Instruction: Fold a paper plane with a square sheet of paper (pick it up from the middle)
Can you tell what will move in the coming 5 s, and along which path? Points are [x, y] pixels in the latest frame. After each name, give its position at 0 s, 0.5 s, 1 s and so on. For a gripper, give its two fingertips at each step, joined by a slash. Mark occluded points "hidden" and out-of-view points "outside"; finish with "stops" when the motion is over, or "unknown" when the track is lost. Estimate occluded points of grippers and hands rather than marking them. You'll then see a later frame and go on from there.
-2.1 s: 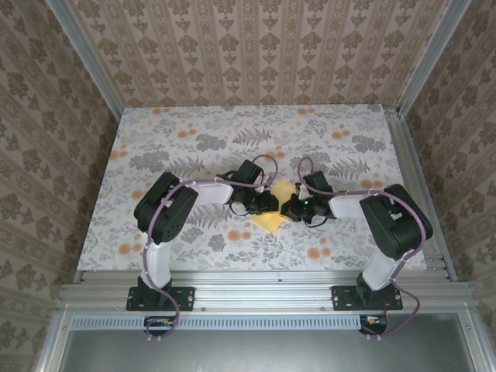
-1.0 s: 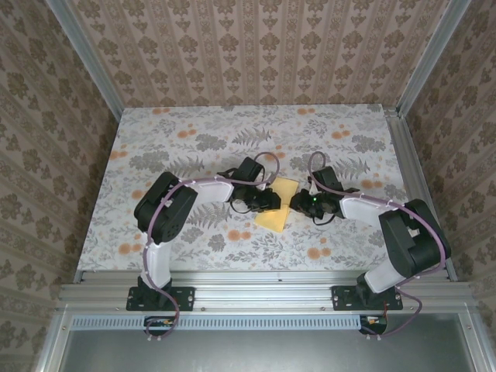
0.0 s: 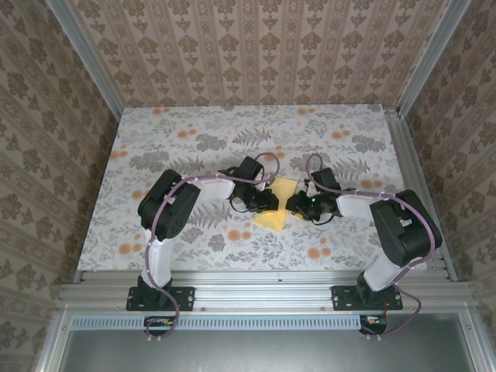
yellow paper sheet: [276, 203] [276, 203] [275, 202] [275, 202] [274, 202] [277, 192] [294, 188] [307, 195] [280, 212] [271, 212] [271, 212]
robot's left gripper: [274, 211]/[277, 210] [274, 210]/[277, 209] [274, 210]/[277, 209] [274, 210]/[277, 209] [274, 208]/[278, 207] [259, 186]/[270, 183] [241, 188]/[257, 185] [228, 192]/[248, 187] [213, 198]/[233, 191] [214, 207]/[232, 199] [241, 210]/[256, 207]
robot's right gripper: [285, 209]/[292, 213] [283, 205]/[291, 209] [280, 205]/[287, 209] [278, 205]/[284, 209] [280, 211]/[281, 211] [281, 201]/[281, 201] [301, 197]/[301, 197] [308, 205]/[309, 204] [273, 221]/[277, 220] [253, 223]/[263, 222] [286, 205]/[295, 208]

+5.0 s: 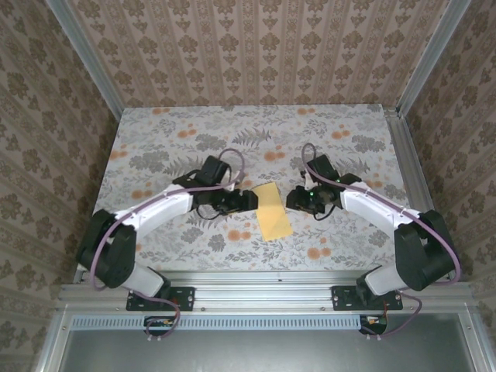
robot's left gripper: [242, 210]/[257, 207] [261, 218]/[269, 218] [260, 222]/[264, 222] stops
robot's right gripper: [287, 206]/[296, 208] [292, 217]/[300, 220] [288, 218]/[297, 222] [281, 219]/[290, 223] [275, 219]/[284, 223] [275, 222]/[284, 227] [280, 217]/[287, 223] [284, 224]/[286, 225] [282, 222]/[282, 223] [275, 218]/[275, 219] [269, 219]/[270, 220]

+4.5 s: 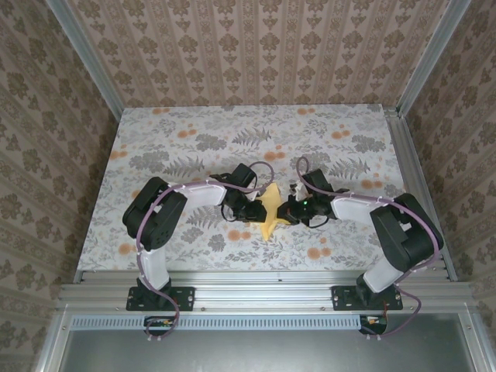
robot's left gripper: [260, 222]/[264, 222] [260, 221]/[263, 221] [259, 221]/[263, 221] [258, 221]/[262, 221] [258, 211]/[262, 211] stops

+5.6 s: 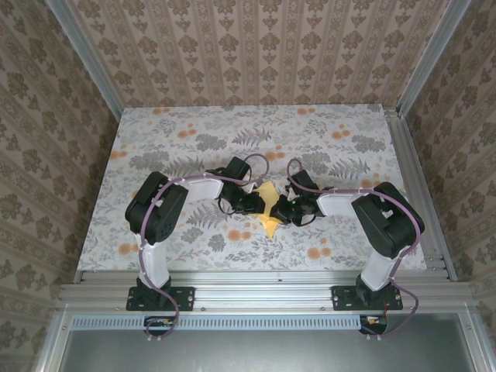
robot's left gripper: [260, 214]/[263, 213] [260, 214]/[264, 213] [256, 208]/[264, 207] [256, 222]/[268, 222] [262, 226]/[274, 227] [265, 231]/[276, 232] [266, 231]/[278, 235] [268, 231]/[280, 235] [269, 231]/[276, 233] [266, 233]/[268, 234] [264, 235]/[265, 235]
robot's right gripper: [270, 218]/[271, 219] [269, 217]/[271, 218] [268, 216]/[270, 218] [267, 215]/[270, 217] [270, 214]/[273, 217] [273, 216]/[275, 217] [275, 216]/[275, 217] [275, 214]/[275, 215] [275, 215]/[276, 216] [276, 217]/[277, 218] [279, 210]/[285, 214]

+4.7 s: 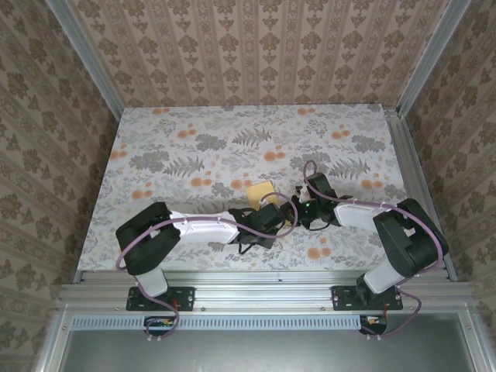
yellow paper sheet: [267, 207] [263, 210] [260, 212] stops
robot's left gripper: [266, 234]/[266, 234] [262, 238]/[262, 239] [259, 241]/[260, 242] [253, 241]/[254, 241] [252, 237]/[253, 238] [250, 237]/[252, 237] stops
robot's right gripper: [276, 217]/[278, 219] [281, 196]/[287, 200] [265, 206]/[270, 208] [262, 213]/[265, 213] stops

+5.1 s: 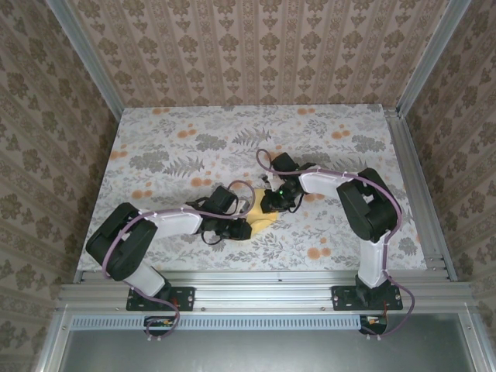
robot's left gripper: [247, 235]/[250, 236] [248, 233]/[252, 233] [251, 229]/[256, 229] [251, 226]/[254, 226] [251, 227]/[253, 227] [252, 226]/[254, 226] [253, 225]/[254, 225] [253, 225]/[254, 225] [254, 226]/[255, 226] stops
robot's right gripper: [263, 212]/[266, 212] [264, 210]/[267, 210] [267, 212]/[269, 212] [268, 212]/[269, 212] [268, 212]/[269, 211] [268, 212]/[269, 212] [268, 212]/[268, 212] [268, 212]/[268, 212] [268, 212]/[268, 212] [271, 208]/[273, 208] [271, 223]/[272, 223]

